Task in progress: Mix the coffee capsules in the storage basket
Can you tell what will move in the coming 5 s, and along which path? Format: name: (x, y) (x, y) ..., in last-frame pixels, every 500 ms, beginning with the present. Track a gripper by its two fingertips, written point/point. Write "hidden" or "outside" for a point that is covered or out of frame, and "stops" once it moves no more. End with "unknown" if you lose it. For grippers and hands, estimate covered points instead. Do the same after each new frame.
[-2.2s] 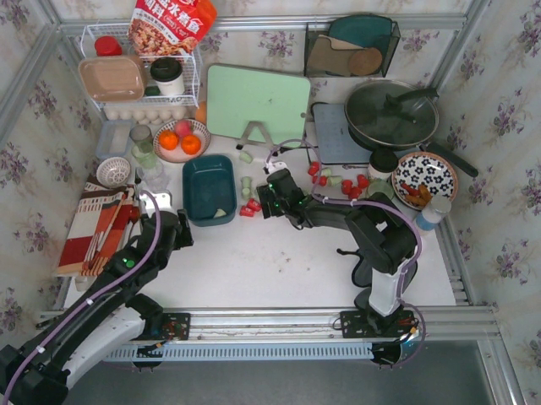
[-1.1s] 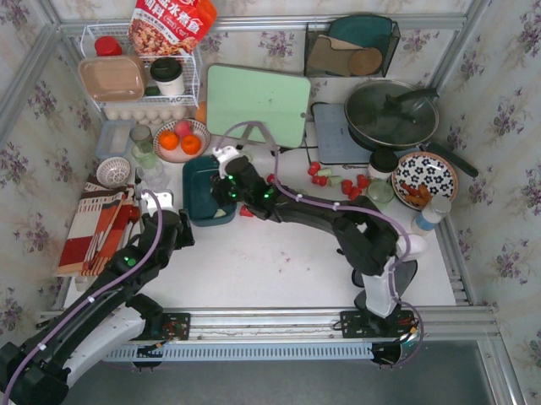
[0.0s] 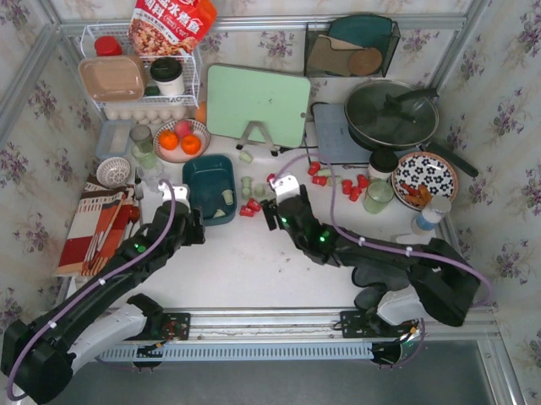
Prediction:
robot's left gripper: (184, 228)/(204, 228) (220, 217)/(240, 220) (240, 215)/(259, 216) (247, 205)/(265, 207) (242, 206)/(260, 209) (244, 213)/(261, 216) (247, 218)/(259, 220) (234, 192)/(248, 193) (201, 201)/(215, 200) (198, 204)/(225, 202) (238, 188)/(262, 191)
robot's right gripper: (269, 209)/(292, 199) (297, 207)/(323, 201) (301, 203)/(328, 199) (303, 202)/(331, 199) (302, 204)/(330, 200) (300, 205)/(328, 201) stops

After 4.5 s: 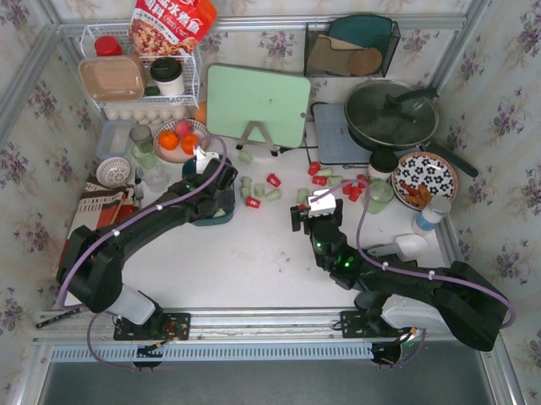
red coffee capsule: (253, 202) (253, 202) (254, 204) hidden hidden hidden hidden (211, 203) stops
robot's left gripper: (198, 203)/(225, 201) (240, 187)/(264, 191) (247, 199)/(269, 204) (249, 203)/(260, 205) (242, 192)/(255, 195) (206, 199)/(221, 199) (206, 197)/(228, 196) (236, 184)/(255, 185) (247, 188)/(261, 189) (239, 192)/(252, 193) (245, 190)/(250, 191)

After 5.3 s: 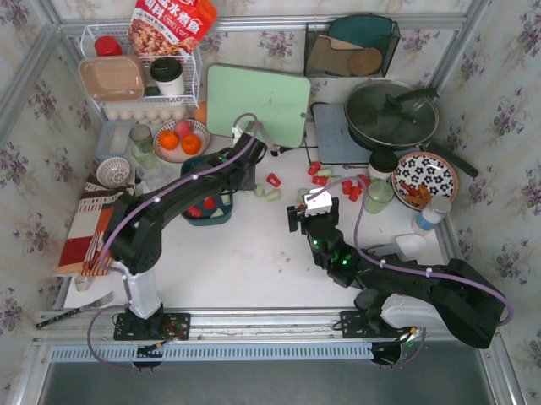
green coffee capsule: (243, 189) (227, 197) (217, 202) stops
green coffee capsule: (259, 191) (259, 191) (259, 191) (259, 191) (258, 191) (258, 191) (254, 189) hidden (218, 183) stops
robot's left gripper: (243, 184)/(249, 185) (211, 186)/(217, 185) (216, 186)/(233, 184) (251, 177)/(267, 178) (253, 187)/(267, 188) (255, 188)/(263, 189) (251, 183)/(255, 183) (206, 182)/(210, 181) (191, 189)/(210, 185) (181, 201)/(201, 198) (141, 216)/(175, 213)
robot's right gripper: (294, 206)/(321, 200) (293, 206)/(320, 201) (293, 207)/(321, 201) (293, 207)/(321, 201) (293, 207)/(321, 201) (293, 208)/(321, 202) (294, 208)/(321, 202) (293, 208)/(320, 202) (295, 205)/(321, 200) (289, 197)/(309, 192) (292, 202)/(304, 196)

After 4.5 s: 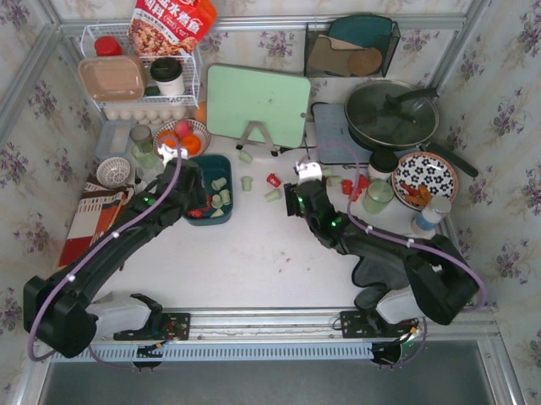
red coffee capsule: hidden hidden hidden (307, 213) hidden hidden (212, 208) stops
robot's left gripper: (182, 200)/(203, 197) (143, 214)/(176, 211) (143, 223)/(176, 223) (141, 224)/(174, 223) stops
robot's right gripper: (290, 198)/(311, 193) (291, 201)/(304, 195) (299, 208)/(310, 202) (301, 208)/(305, 206) (227, 190)/(233, 185) (199, 194)/(212, 184) (228, 187)/(251, 175) (260, 197)/(282, 187) (266, 199)/(278, 193) (232, 181)/(244, 174) (203, 192)/(221, 179)

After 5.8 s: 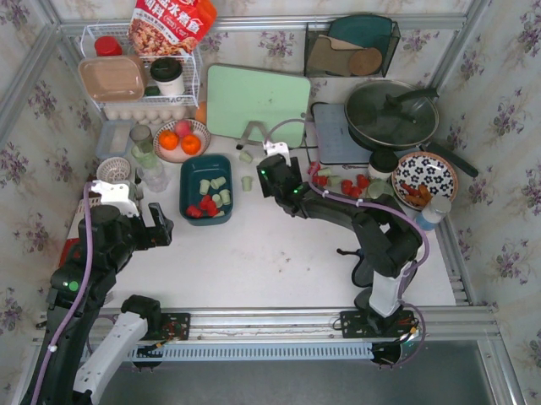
robot's left gripper: (139, 224)/(172, 222) (139, 225)/(172, 222) (139, 225)/(172, 222) (139, 225)/(172, 222) (139, 225)/(172, 222) (139, 225)/(172, 223) (140, 224)/(173, 222) (143, 223)/(176, 219) (185, 213)/(215, 210) (238, 196)/(264, 199) (247, 187)/(264, 189)
robot's right gripper: (269, 183)/(290, 178) (292, 193)/(309, 192) (295, 194)/(309, 194) (295, 196)/(304, 195) (268, 178)/(276, 177) (207, 177)/(220, 172) (223, 182)/(241, 173) (277, 200)/(297, 192) (309, 201)/(331, 198) stops

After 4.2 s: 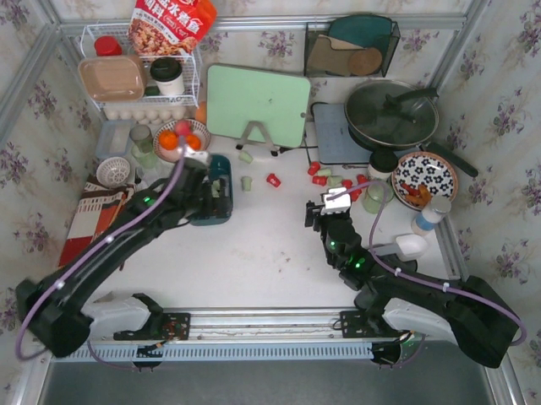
green coffee capsule: (246, 183) (246, 183) (246, 183) (246, 183) (247, 183) hidden hidden (212, 176) (212, 177) (211, 177) hidden
robot's left gripper: (200, 207)/(231, 208) (246, 194)/(267, 197) (246, 186)/(263, 188) (243, 185)/(255, 187) (241, 184)/(250, 185) (245, 177)/(251, 178) (220, 169)/(226, 169) (202, 171)/(218, 170) (234, 154)/(249, 153) (244, 160)/(259, 158) (238, 160)/(252, 157)

